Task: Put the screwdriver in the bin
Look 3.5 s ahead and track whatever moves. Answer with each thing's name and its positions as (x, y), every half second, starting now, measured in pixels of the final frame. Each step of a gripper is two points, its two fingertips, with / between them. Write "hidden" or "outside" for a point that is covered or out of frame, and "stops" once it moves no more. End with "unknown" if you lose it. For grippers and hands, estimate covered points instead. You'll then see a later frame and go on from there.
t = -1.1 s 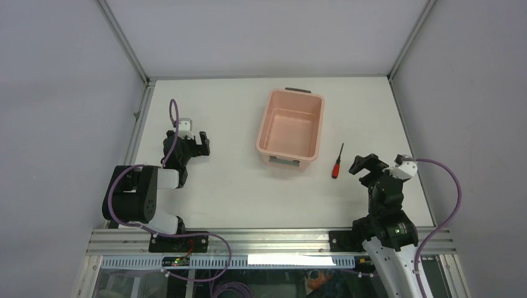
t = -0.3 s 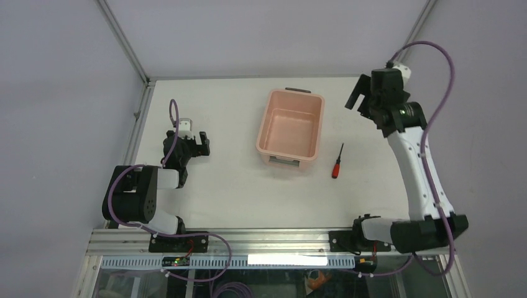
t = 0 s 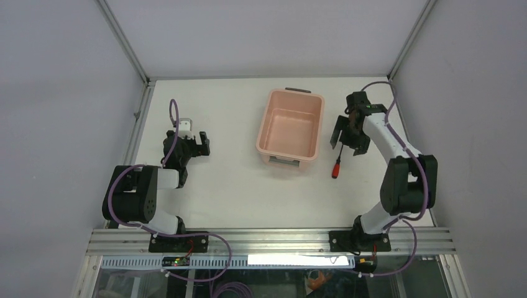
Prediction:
red-handled screwdriver: (338, 164) (341, 151) (350, 124) (311, 115) (290, 124) (291, 142) stops
robot's right gripper: (334, 147)/(354, 153) (337, 167)/(339, 168) (347, 131)/(350, 131) (313, 115)/(316, 115) (286, 136)/(289, 137) (288, 149)/(295, 150) (280, 130)/(304, 132) (312, 110)/(337, 113)

